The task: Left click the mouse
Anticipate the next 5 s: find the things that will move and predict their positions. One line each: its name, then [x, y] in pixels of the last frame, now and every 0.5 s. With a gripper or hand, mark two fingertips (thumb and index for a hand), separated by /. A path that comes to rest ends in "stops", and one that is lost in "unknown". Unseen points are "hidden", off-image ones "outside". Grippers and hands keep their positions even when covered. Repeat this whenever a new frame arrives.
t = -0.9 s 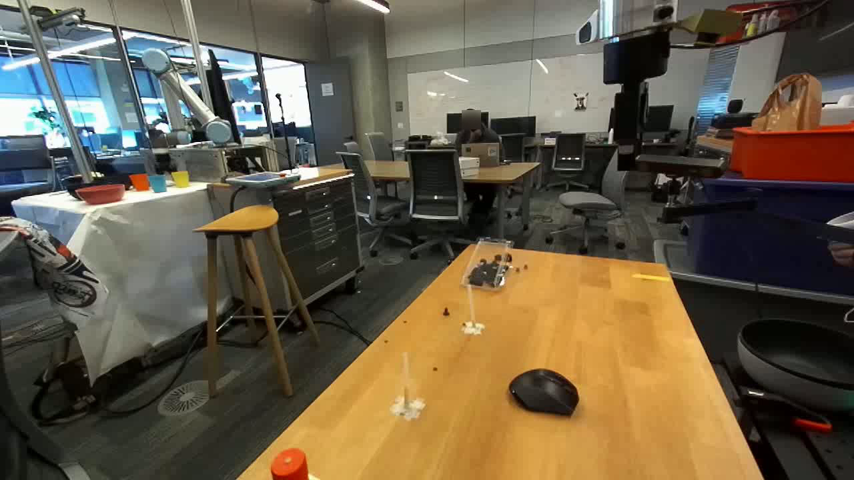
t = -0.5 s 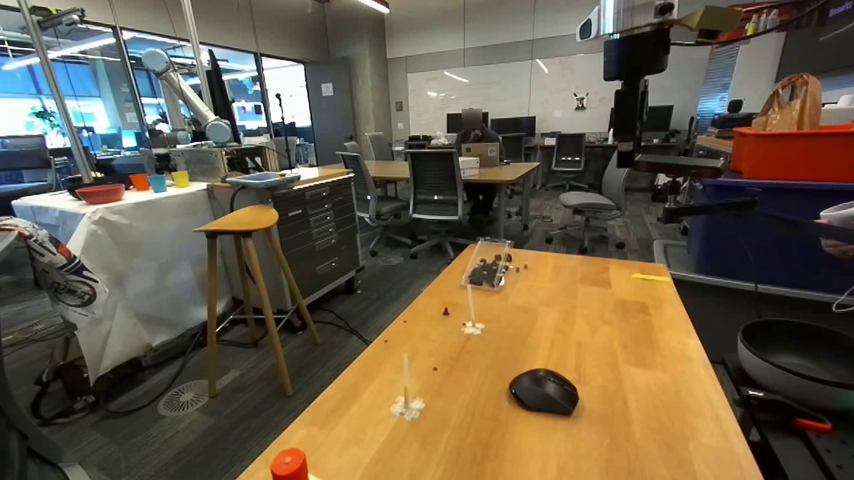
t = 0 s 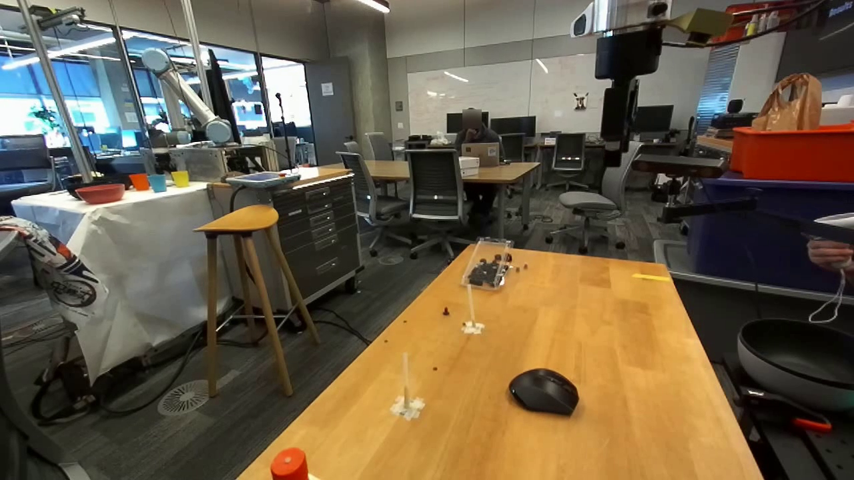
human hand: [825, 233]/[809, 245] [828, 255]/[810, 264] [835, 273]/[815, 281] [838, 285]/[818, 293] [842, 302]/[822, 311] [850, 319]/[836, 327] outside outside [849, 301]/[830, 311] [835, 284]/[813, 291] [809, 259]/[778, 259]
gripper: [622, 152]/[614, 166] [598, 183]/[590, 202] [594, 232]/[591, 248] [604, 264]/[604, 265] [582, 277]/[582, 279] [574, 307]/[574, 309] [575, 323]/[575, 324] [575, 322]/[575, 323] [589, 346]/[589, 347] [584, 336]/[584, 337] [583, 328]/[583, 329]

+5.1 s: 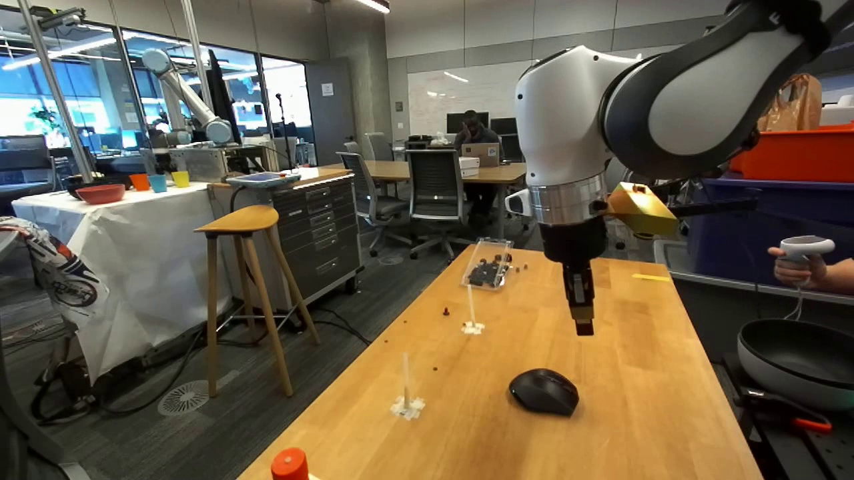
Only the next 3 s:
human hand: [802, 252]/[769, 251] [804, 266]/[772, 262] [810, 281]/[779, 276] [809, 278]/[779, 273] [810, 269]/[780, 267] [816, 232]/[793, 241] [814, 219]/[791, 231]
gripper: [585, 331]/[585, 332] [595, 352]/[595, 353] [583, 371]/[583, 371] [577, 390]/[577, 391] [579, 393]/[579, 394] [566, 371]/[566, 373] [578, 340]/[579, 343]

